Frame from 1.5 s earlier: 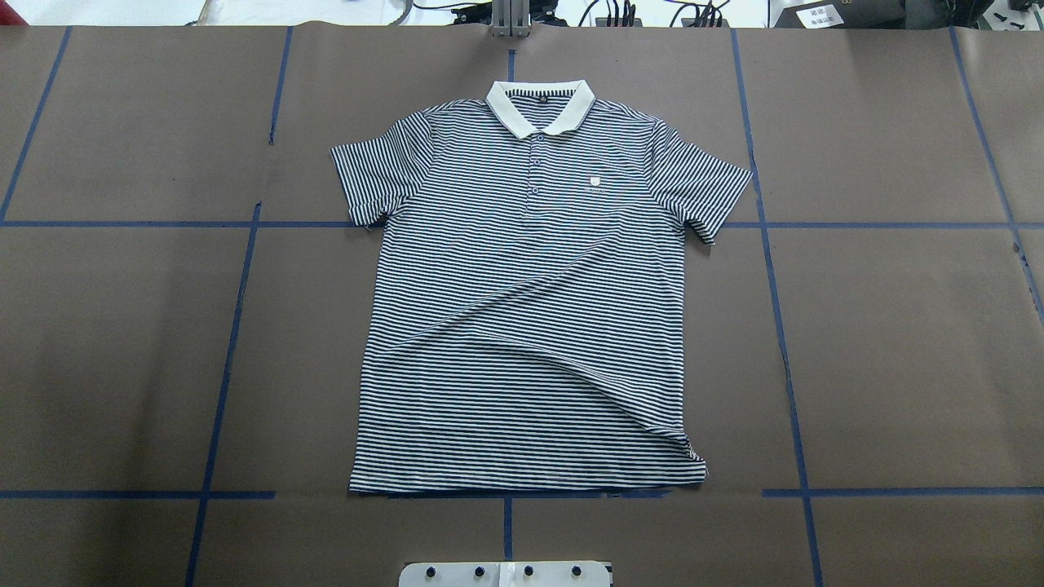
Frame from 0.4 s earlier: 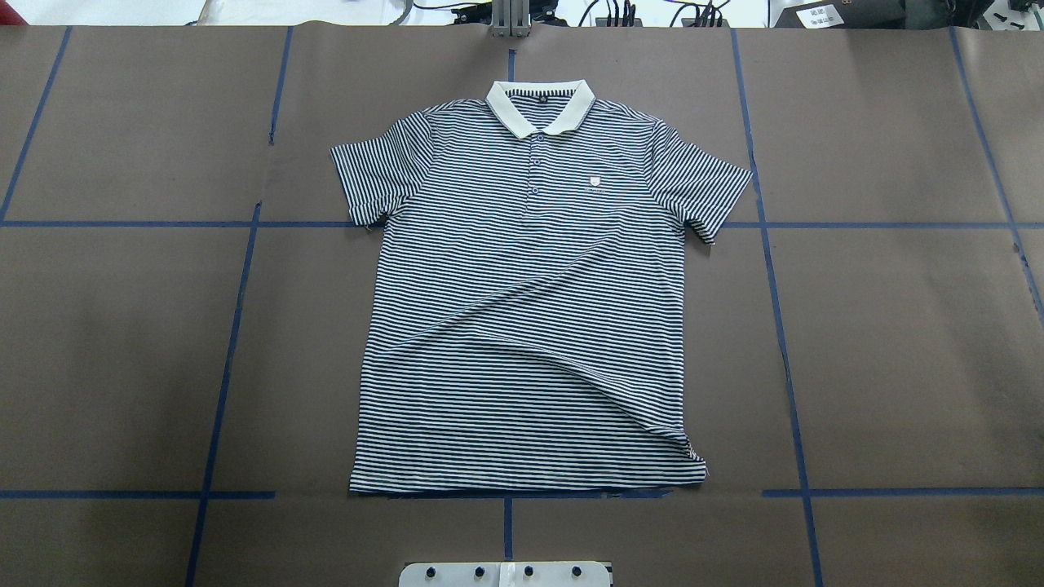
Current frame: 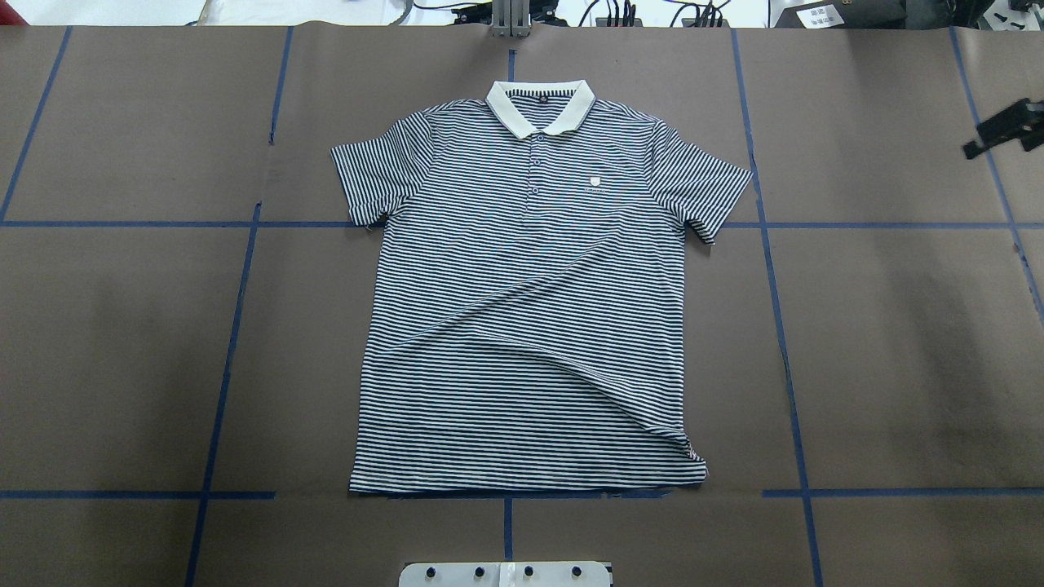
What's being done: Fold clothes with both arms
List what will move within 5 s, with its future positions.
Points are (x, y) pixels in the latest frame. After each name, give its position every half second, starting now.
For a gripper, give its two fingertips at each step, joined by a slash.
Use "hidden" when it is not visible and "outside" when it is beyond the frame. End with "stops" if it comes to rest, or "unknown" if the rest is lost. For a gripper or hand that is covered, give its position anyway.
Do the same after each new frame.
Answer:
robot's left gripper: outside outside outside outside outside outside outside outside outside outside outside/(57, 95)
robot's right gripper: (902, 139)/(953, 134) (743, 144)/(794, 139) (721, 166)/(771, 161) (722, 176)/(766, 172) (727, 181)/(754, 178) (738, 181)/(741, 181) (720, 160)/(720, 160) (678, 152)/(679, 152) (609, 158)/(610, 158) (574, 148)/(590, 146) (571, 157)/(624, 155)

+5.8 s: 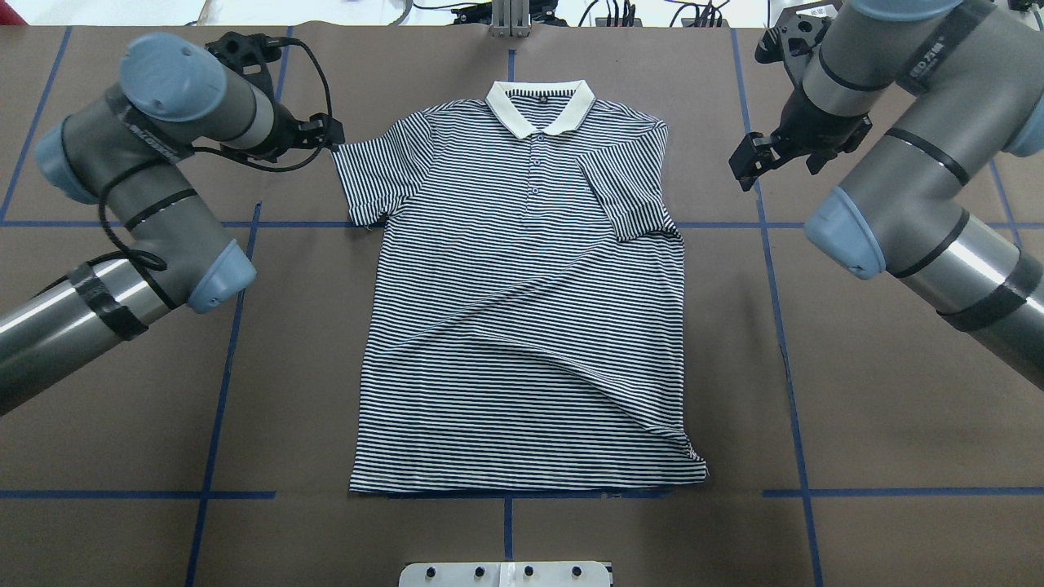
robot's left gripper: (277, 156)/(333, 147) (311, 156)/(364, 148) (315, 156)/(363, 150) (320, 155)/(364, 150) (335, 153)/(358, 150) (356, 143)/(357, 143) (398, 143)/(399, 143) (468, 163)/(469, 162) (473, 152)/(475, 151) (464, 160)/(504, 144) (417, 189)/(475, 176)
robot's right gripper: (740, 185)/(802, 170) (749, 196)/(810, 183) (749, 197)/(810, 185) (749, 198)/(810, 186) (749, 198)/(810, 186) (750, 198)/(811, 187) (750, 199)/(811, 187) (749, 198)/(811, 187) (751, 199)/(812, 187) (760, 207)/(822, 195) (759, 226)/(825, 226)

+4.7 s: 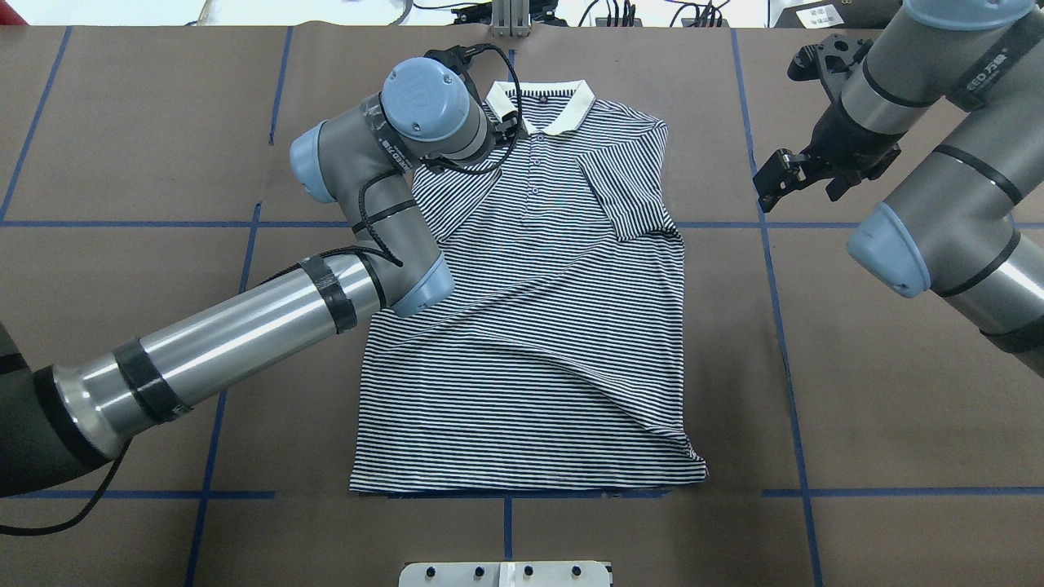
robot's left gripper: (457, 170)/(507, 151) (391, 197)/(451, 187) (340, 225)/(405, 219) (333, 231)/(399, 225) (333, 233)/(399, 227) (325, 241)/(390, 235) (325, 242)/(390, 236) (326, 241)/(391, 236) (326, 241)/(391, 235) (327, 244)/(392, 238) (333, 340)/(397, 321)
robot's right gripper: (763, 209)/(826, 200) (748, 242)/(812, 244) (704, 328)/(766, 335) (657, 412)/(720, 417) (653, 448)/(715, 450) (658, 454)/(714, 456) (661, 470)/(718, 472) (668, 474)/(718, 476) (688, 480)/(694, 480) (688, 476)/(689, 476) (677, 477)/(678, 477)

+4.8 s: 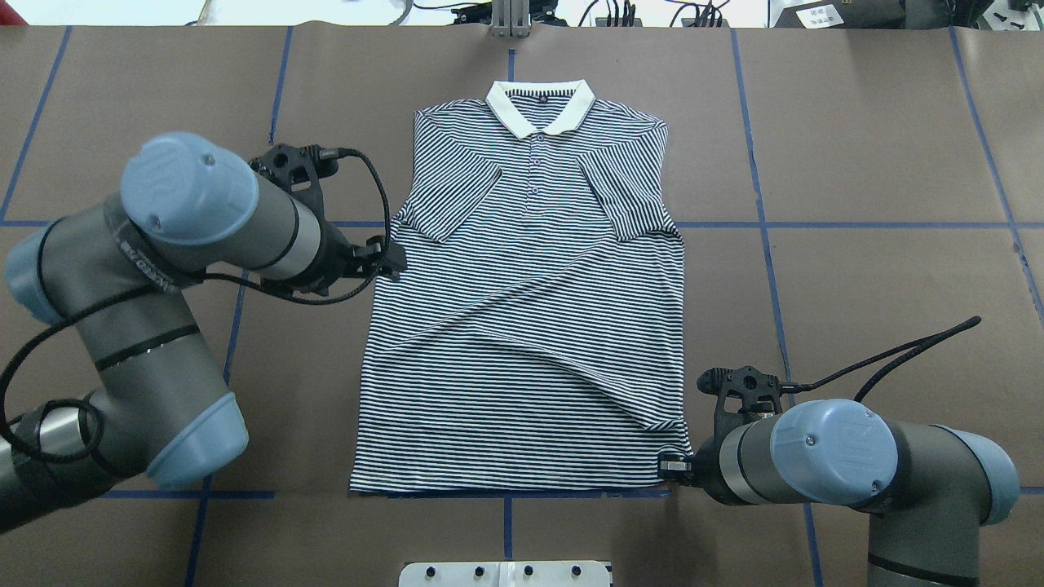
striped polo shirt: (528, 298) (528, 298) (528, 298) (528, 298) (528, 298) (528, 298) (528, 299) (528, 302) (527, 307) (521, 315) (513, 323)
robot's left gripper: (329, 286)/(394, 273) (335, 406)/(399, 380) (335, 456)/(396, 427) (333, 484)/(394, 453) (329, 490)/(389, 459) (332, 492)/(385, 465) (346, 490)/(373, 476) (362, 487)/(363, 486) (357, 491)/(358, 491) (331, 571)/(332, 570) outside
robot's right gripper: (681, 476)/(682, 476) (673, 477)/(674, 477) (666, 478)/(667, 478) (663, 478)/(665, 478) (663, 478)/(664, 479) (663, 478)/(664, 479) (662, 478)/(663, 478) (663, 479)/(664, 479) (670, 485)/(671, 485) (699, 513)/(701, 514) (725, 544)/(726, 545)

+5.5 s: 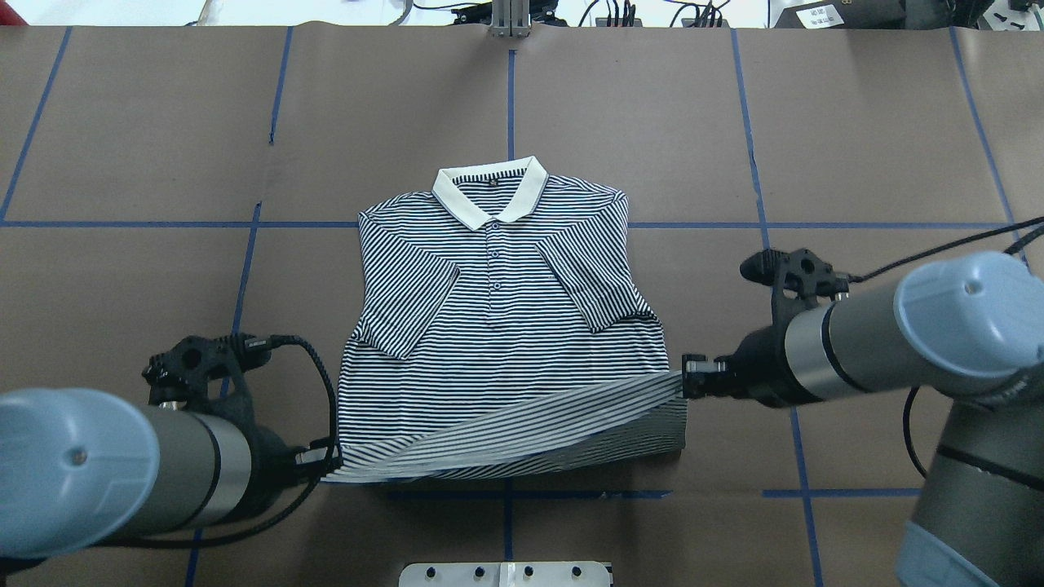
striped polo shirt: (506, 331) (501, 307) (495, 285) stops
robot's left gripper: (310, 473)/(312, 473) (329, 341)/(331, 340) (312, 223)/(314, 223) (312, 202)/(313, 202) (322, 200)/(323, 200) (324, 200)/(340, 195) (304, 206)/(362, 186) (318, 213)/(376, 188) (325, 215)/(383, 190) stops
robot's right gripper: (685, 398)/(686, 398) (664, 256)/(665, 256) (644, 205)/(645, 205) (637, 177)/(638, 177) (620, 161)/(621, 161) (611, 161)/(626, 165) (601, 163)/(652, 175) (630, 258)/(685, 268) (629, 315)/(684, 323) (632, 326)/(675, 332) (650, 331)/(652, 331)

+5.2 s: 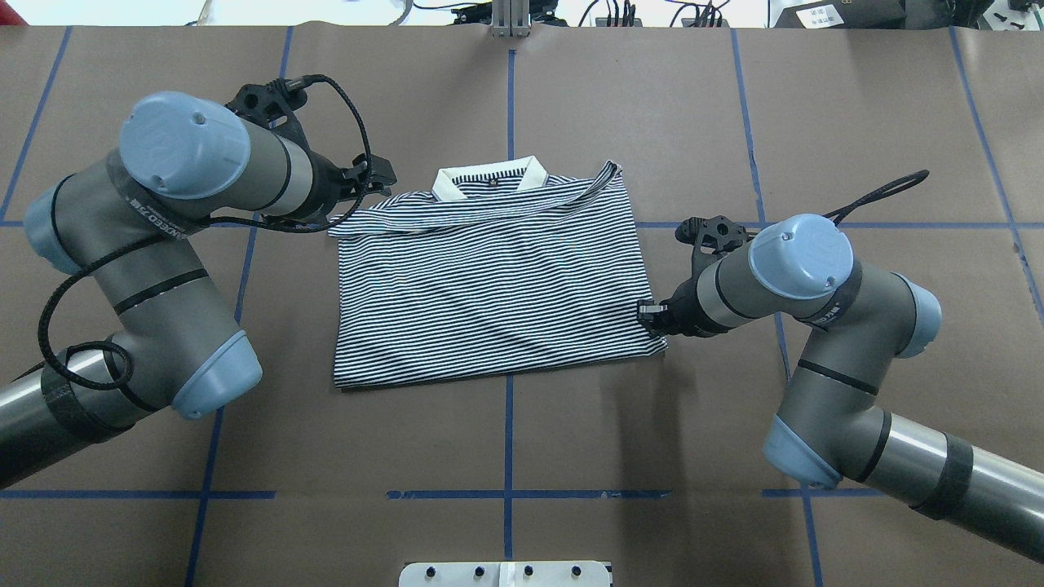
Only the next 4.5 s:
striped polo shirt: (494, 279) (537, 308) (605, 374) (615, 401) stops
robot's left gripper: (326, 215)/(385, 189) (328, 215)/(386, 188) (333, 220)/(391, 194) (354, 252)/(413, 227) (387, 371)/(444, 340) (409, 461)/(463, 424) (416, 467)/(466, 429) (430, 447)/(456, 426) (441, 418)/(442, 418) (422, 371)/(422, 370)
robot's right gripper: (656, 333)/(656, 333) (703, 384)/(703, 384) (760, 488)/(760, 488) (759, 540)/(782, 540) (718, 465)/(779, 471) (710, 385)/(771, 398) (712, 374)/(772, 388) (719, 374)/(778, 389) (723, 372)/(783, 387) (735, 359)/(794, 377)

